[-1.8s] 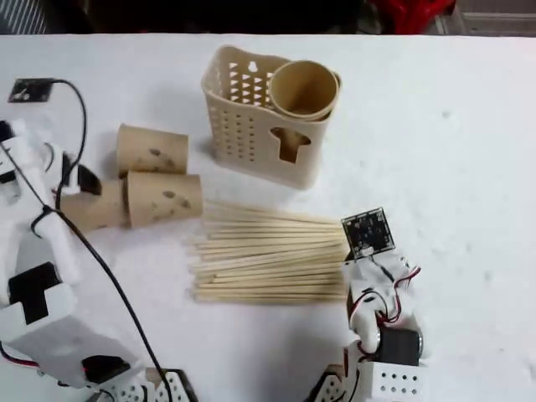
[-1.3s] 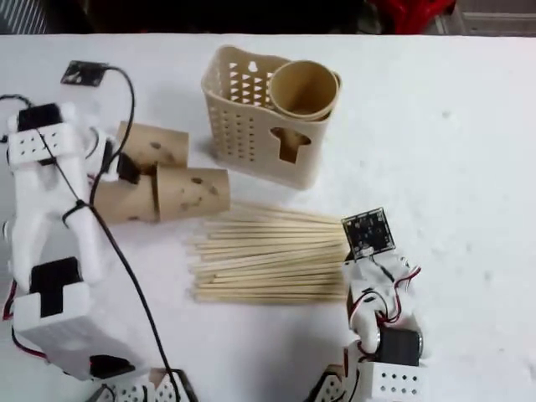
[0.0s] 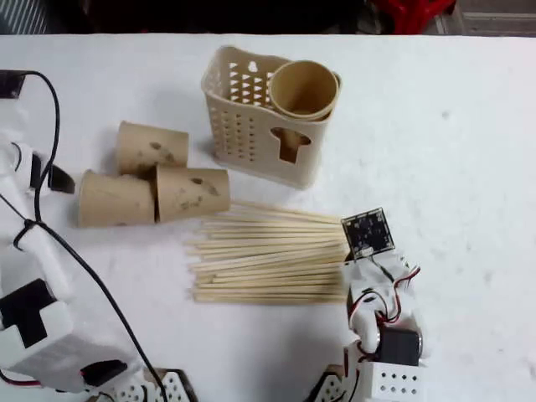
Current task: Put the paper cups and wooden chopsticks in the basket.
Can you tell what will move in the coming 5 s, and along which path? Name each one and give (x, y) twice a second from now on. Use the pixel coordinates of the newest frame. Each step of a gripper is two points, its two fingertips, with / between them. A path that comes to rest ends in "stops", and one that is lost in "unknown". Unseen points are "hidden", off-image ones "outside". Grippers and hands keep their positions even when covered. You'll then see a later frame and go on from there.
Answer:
brown paper cup: (116, 199) (98, 195) (95, 195) (101, 198) (101, 198) (73, 200) (47, 209) (38, 214) stops
left gripper: (49, 199)/(75, 192) (43, 194)/(63, 186) (19, 201)/(39, 192) (18, 199)/(48, 189) (49, 182)/(86, 173) (15, 207)/(42, 197) outside (40, 184)/(81, 176) (42, 194)/(78, 191) (46, 208)/(75, 216) (48, 212)/(64, 222)

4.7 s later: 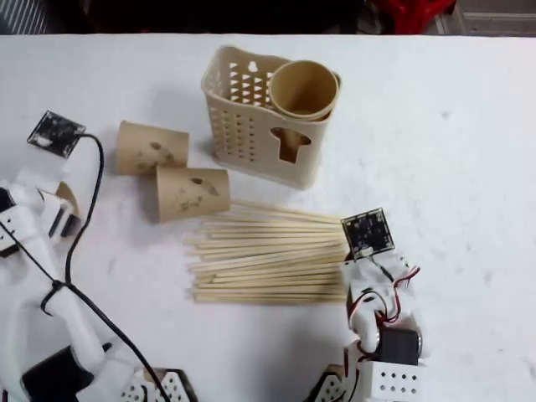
brown paper cup: (38, 214) (33, 212) (15, 217) (15, 215) (15, 213) (14, 209) (15, 193) (127, 116) (285, 97) (304, 103) (311, 93)
left gripper: (52, 210)/(78, 224) (45, 214)/(55, 221) (3, 224)/(11, 228) (9, 224)/(17, 227) (10, 220)/(18, 222) (7, 210)/(14, 211) (3, 188)/(11, 188) (99, 109)/(107, 111) (256, 85)/(265, 89) (277, 90)/(286, 94) (281, 81)/(293, 85)

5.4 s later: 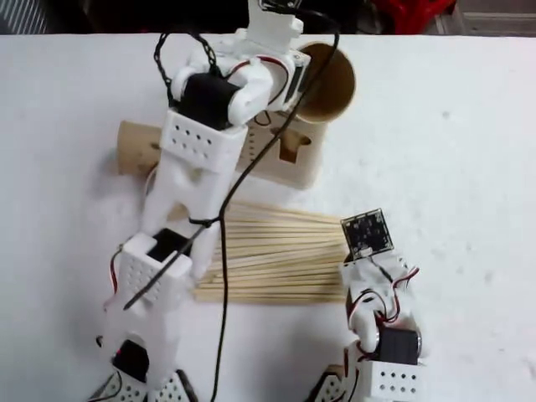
brown paper cup: (317, 85) (303, 91) (301, 95) stops
brown paper cup: (192, 193) (192, 193) (192, 193) (192, 193) (195, 194) (198, 196) (201, 198) (216, 195) (220, 193) (221, 188) (224, 164)
left gripper: (285, 74)/(299, 79) (272, 78)/(290, 84) (266, 88)/(284, 94) (250, 74)/(270, 81) (217, 114)/(236, 123) (184, 155)/(203, 164) (151, 196)/(170, 205) (187, 180)/(204, 189) (208, 174)/(222, 182) (210, 164)/(223, 171) (211, 141)/(219, 146)

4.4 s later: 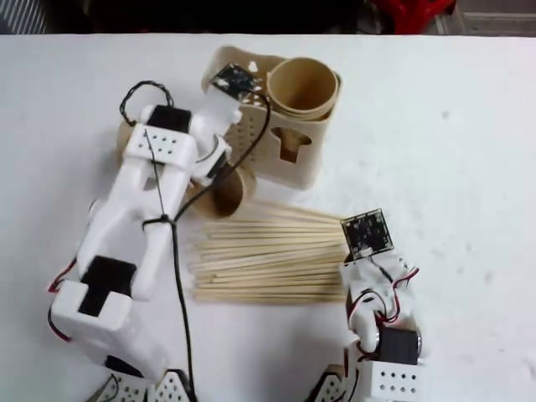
brown paper cup: (221, 191) (220, 174) (241, 124) (267, 86) (305, 94) (313, 85) (314, 79) (305, 84) (301, 90) stops
left gripper: (210, 168)/(224, 175) (209, 149)/(218, 154) (216, 108)/(224, 113) (232, 78)/(240, 83) (277, 88)/(285, 91) (281, 80)/(293, 85) (279, 71)/(298, 78) (270, 65)/(291, 71) (268, 85)/(290, 94) (209, 85)/(233, 91) (165, 79)/(194, 81)

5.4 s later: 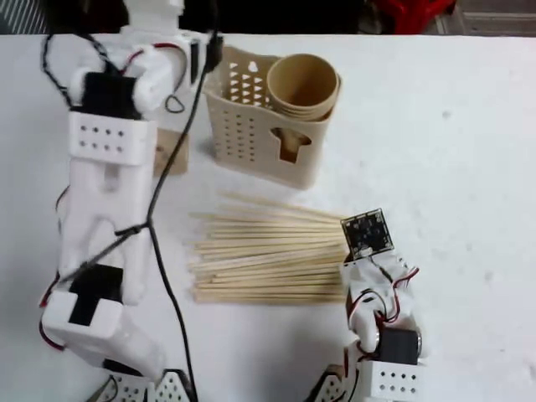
brown paper cup: (301, 95) (298, 101) (294, 110) (297, 108) (304, 103) (301, 103) stops
brown paper cup: (301, 90) (299, 95) (295, 104) (299, 103) (306, 97) (302, 97) stops
brown paper cup: (152, 150) (152, 150) (152, 150) (151, 150) (151, 152) (151, 152) (151, 152) (151, 152) (148, 154) (143, 160) (137, 167)
beige plastic basket: (270, 118) (268, 121) (261, 124) (259, 125) (269, 129) (266, 130) stops
left gripper: (178, 52)/(220, 50) (187, 92)/(225, 90) (190, 111)/(219, 109) (195, 109)/(221, 107) (208, 100)/(236, 99) (141, 86)/(169, 83) (75, 72)/(102, 67) (86, 113)/(112, 108) (97, 148)/(123, 142) (79, 153)/(105, 146) (61, 158)/(87, 150)

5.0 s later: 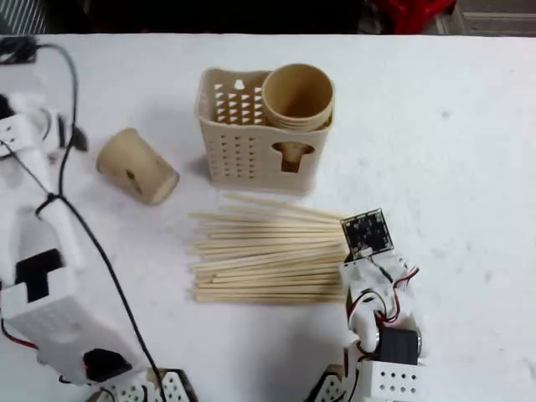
brown paper cup: (137, 167) (139, 168) (148, 174) (131, 208) (113, 242) (95, 276) (97, 278) (97, 280) (98, 284) (98, 290) (100, 294)
left gripper: (61, 158)/(87, 150) (109, 135)/(139, 129) (122, 156)/(157, 152) (91, 175)/(121, 170) (60, 195)/(86, 188) (28, 214)/(50, 207) (50, 247)/(79, 242) (64, 267)/(96, 263) (67, 274)/(96, 269) (69, 284)/(96, 281) (71, 293)/(96, 290)

